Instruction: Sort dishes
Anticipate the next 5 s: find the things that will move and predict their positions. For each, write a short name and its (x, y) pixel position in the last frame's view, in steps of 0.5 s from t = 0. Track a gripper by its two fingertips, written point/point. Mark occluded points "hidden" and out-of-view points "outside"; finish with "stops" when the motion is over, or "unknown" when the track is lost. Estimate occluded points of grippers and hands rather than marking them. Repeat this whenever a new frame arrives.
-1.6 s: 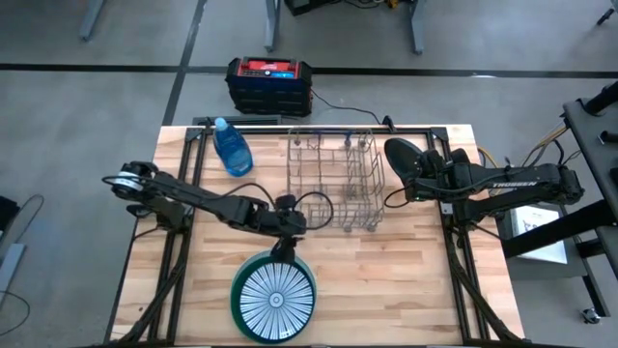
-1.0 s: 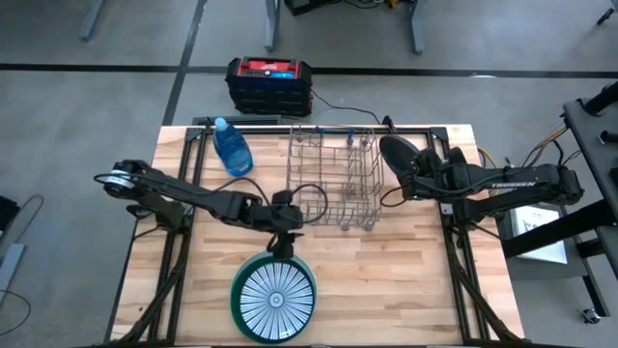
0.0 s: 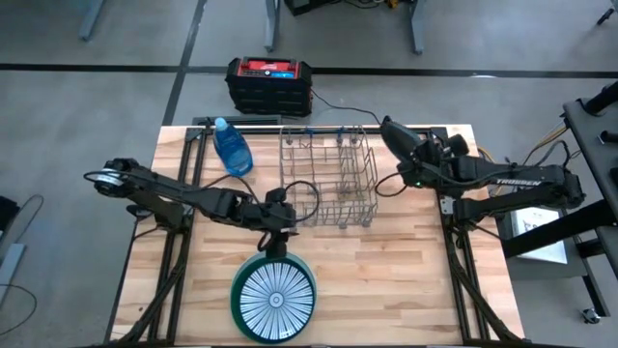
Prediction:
dark green plate: (402, 145) (382, 134) (363, 124) (344, 113) (327, 123) (318, 130) (318, 134) (319, 137) (321, 139) (323, 141) (325, 142)
robot's left gripper: (298, 222)/(298, 232) (287, 198)/(288, 208) (283, 186)/(284, 196) (277, 158)/(279, 167) (277, 168)/(278, 178) stops
robot's right gripper: (421, 142)/(422, 142) (409, 128)/(410, 127) (379, 119)/(380, 118) (361, 104)/(362, 103) (335, 112)/(335, 111) (329, 117)/(329, 116) (329, 118)/(329, 117) (329, 124)/(329, 124) (328, 126)/(329, 123) (328, 127)/(330, 121) (328, 127)/(331, 118)

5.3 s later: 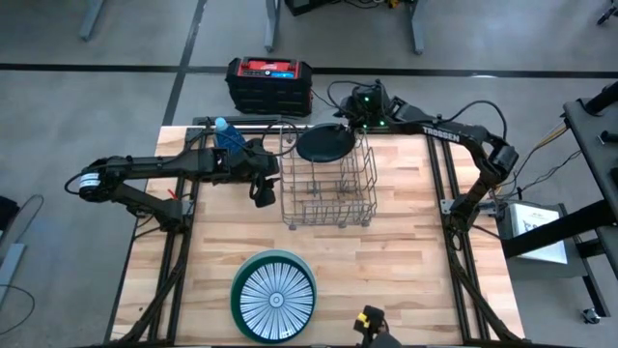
robot's left gripper: (278, 168)/(280, 177) (278, 168)/(280, 177) (277, 169)/(279, 177) (278, 169)/(280, 177) (277, 169)/(279, 178) (262, 198)/(262, 207) (251, 244)/(250, 253) (239, 273)/(236, 282) (235, 285)/(230, 294) (238, 285)/(232, 294) (242, 290)/(236, 298)
robot's right gripper: (328, 129)/(333, 117) (330, 130)/(336, 114) (332, 133)/(338, 117) (339, 135)/(347, 118) (349, 131)/(358, 113) (364, 140)/(374, 122) (365, 193)/(371, 174) (357, 240)/(368, 223) (333, 277)/(347, 263) (308, 302)/(323, 289) (301, 306)/(317, 294)

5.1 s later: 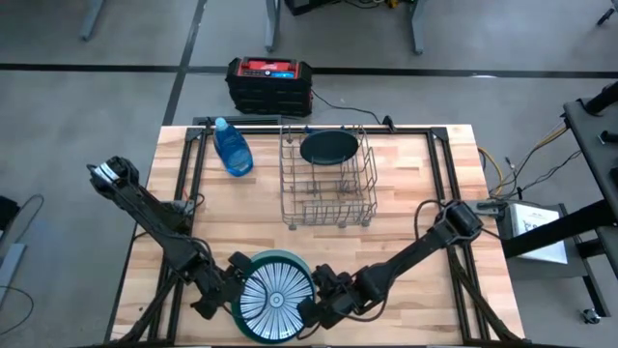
robot's right gripper: (301, 305)/(316, 294) (298, 303)/(313, 291) (295, 298)/(311, 286) (298, 296)/(314, 284) (288, 296)/(303, 283) (280, 294)/(293, 284) (284, 289)/(288, 286) stops

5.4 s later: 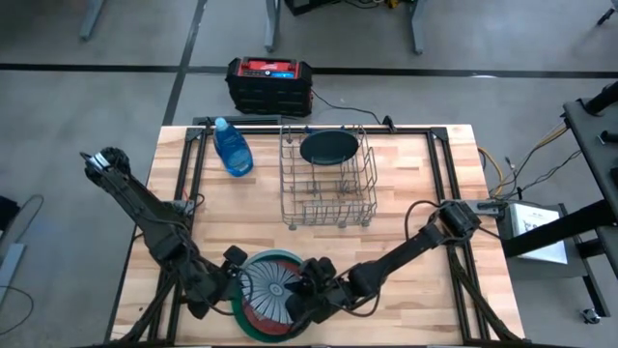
white striped plate: (275, 292) (287, 272) (310, 220) (339, 150) (338, 135) (333, 143) (332, 145) (330, 150) (328, 151) stops
robot's left gripper: (243, 290)/(237, 299) (245, 288)/(238, 297) (243, 286)/(236, 294) (251, 262)/(247, 271) (253, 254)/(251, 263) (260, 242)/(260, 252) (259, 235)/(261, 245) (257, 226)/(260, 236) (257, 225)/(260, 235) (254, 219)/(258, 228) (252, 216)/(256, 225)
robot's right gripper: (288, 282)/(289, 281) (300, 266)/(301, 265) (326, 223)/(327, 222) (362, 140)/(363, 138) (353, 120)/(353, 117) (342, 134)/(342, 132) (344, 134)/(344, 132) (340, 137)/(340, 136) (339, 141)/(339, 139) stops

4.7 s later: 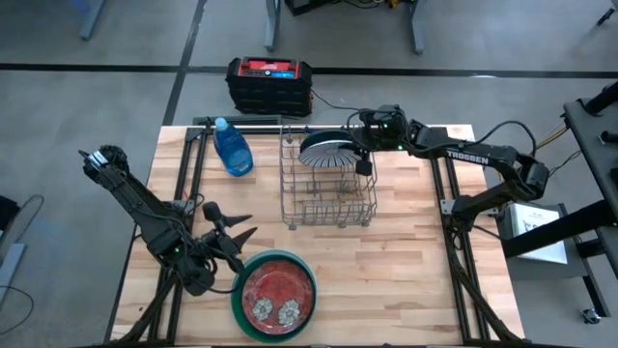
robot's left gripper: (253, 217)/(257, 226) (251, 216)/(255, 225) (250, 215)/(254, 224) (250, 215)/(254, 224) (250, 215)/(254, 224) (250, 214)/(254, 223) (252, 217)/(255, 227) (253, 221)/(257, 231) (257, 232)/(259, 242) (258, 244)/(258, 254) (258, 254)/(258, 265)
robot's right gripper: (340, 144)/(340, 143) (336, 146)/(336, 144) (334, 149)/(334, 148) (334, 148)/(335, 143) (335, 145)/(336, 138) (339, 145)/(341, 134) (342, 139)/(343, 126) (323, 115)/(326, 107) (327, 133)/(327, 133) (334, 182)/(334, 182) (335, 238)/(335, 238)

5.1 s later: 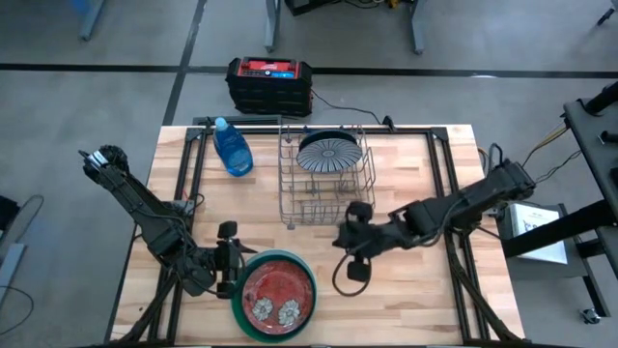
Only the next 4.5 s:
robot's left gripper: (258, 255)/(258, 265) (262, 279)/(261, 289) (265, 306)/(263, 317) (268, 309)/(268, 319) (278, 315)/(278, 326) (263, 311)/(264, 322) (261, 305)/(263, 315) (265, 306)/(267, 316) stops
robot's right gripper: (334, 244)/(334, 243) (317, 262)/(317, 262) (309, 273)/(310, 266) (308, 283)/(309, 271) (313, 282)/(314, 269) (319, 292)/(319, 279) (312, 290)/(313, 278) (307, 284)/(310, 272) (310, 279)/(313, 266) (312, 279)/(315, 267)

